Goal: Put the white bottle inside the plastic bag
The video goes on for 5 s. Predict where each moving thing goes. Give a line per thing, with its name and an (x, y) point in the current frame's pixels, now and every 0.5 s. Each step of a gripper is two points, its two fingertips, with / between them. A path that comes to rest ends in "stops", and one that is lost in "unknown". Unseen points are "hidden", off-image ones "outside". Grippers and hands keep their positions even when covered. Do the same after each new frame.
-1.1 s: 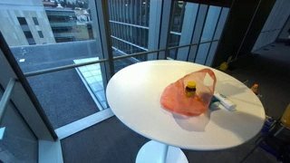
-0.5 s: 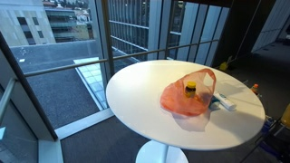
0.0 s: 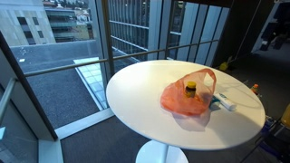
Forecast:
white bottle: (225, 101) (225, 101) (225, 101) (225, 101) (225, 101) (225, 101) (225, 101) (225, 101) (226, 100) (228, 92) (232, 82)
gripper: (276, 50)/(263, 51) (254, 63)/(241, 65) (242, 74)/(230, 76) (242, 77)/(230, 80) (237, 85)/(225, 89) (232, 90)/(220, 94) (228, 94)/(217, 98) (226, 96)/(217, 100) (224, 97)/(218, 100) (226, 90)/(220, 93) (229, 81)/(223, 83)

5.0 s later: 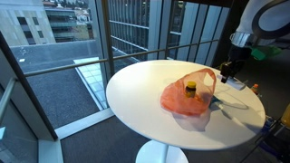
white bottle: (232, 82) (229, 75) (222, 75) (215, 76) (209, 77) (201, 82) (193, 89) (189, 94) (188, 96) stops
gripper: (229, 81)/(223, 83) (227, 75)/(222, 77) (219, 74)/(215, 77) (212, 74)/(208, 78) (207, 75)/(203, 78) (199, 80)/(195, 84) (189, 87)/(186, 92) (185, 94)/(182, 98) (187, 89)/(182, 96) (194, 81)/(188, 89) (210, 70)/(203, 76)

